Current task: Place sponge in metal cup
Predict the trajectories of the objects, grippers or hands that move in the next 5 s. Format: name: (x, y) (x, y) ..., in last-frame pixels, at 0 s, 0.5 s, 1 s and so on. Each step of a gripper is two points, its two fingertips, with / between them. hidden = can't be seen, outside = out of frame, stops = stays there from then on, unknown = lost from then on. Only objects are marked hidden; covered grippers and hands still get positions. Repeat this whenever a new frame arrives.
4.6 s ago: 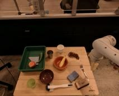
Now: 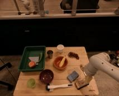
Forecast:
robot's right gripper: (85, 83)/(80, 69) (83, 85)/(78, 71) (81, 85)/(76, 71) (79, 83)/(72, 70) (77, 81)/(68, 69) (74, 79)/(65, 69) (73, 79)/(65, 69) (74, 79)/(65, 69) (72, 79)/(66, 71) (71, 77)/(68, 74) (71, 75)/(70, 74)

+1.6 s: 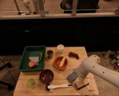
blue sponge: (73, 76) (73, 76) (73, 76) (73, 76) (73, 76) (73, 76) (72, 76) (72, 76) (71, 75) (69, 73) (67, 71)
robot's right gripper: (79, 83)/(71, 70) (76, 81)/(68, 69) (74, 79)/(65, 69) (73, 79)/(65, 69) (74, 79)/(65, 70) (72, 78)/(66, 72) (70, 76)/(68, 74) (71, 75)/(70, 73) (71, 74)/(70, 73) (71, 71)/(70, 70) (69, 68)/(68, 67)

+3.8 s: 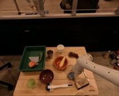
blue sponge: (72, 75) (70, 74) (68, 72) (66, 70) (64, 69) (62, 67) (60, 65) (58, 64) (56, 62) (54, 60) (52, 60)
robot's right gripper: (71, 74)/(71, 74) (71, 72)/(70, 71) (70, 70)/(69, 69) (68, 67)/(68, 66) (66, 65)/(66, 64) (64, 63)/(63, 62) (62, 62)/(61, 62) (59, 61)/(58, 61) (56, 60)/(55, 60) (54, 60)/(53, 59) (52, 60)/(51, 59)

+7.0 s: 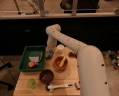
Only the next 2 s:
robot's right gripper: (50, 52)/(49, 52) (50, 52)/(49, 52) (49, 52)/(48, 52) (49, 52)/(46, 52) (53, 52)/(44, 51)

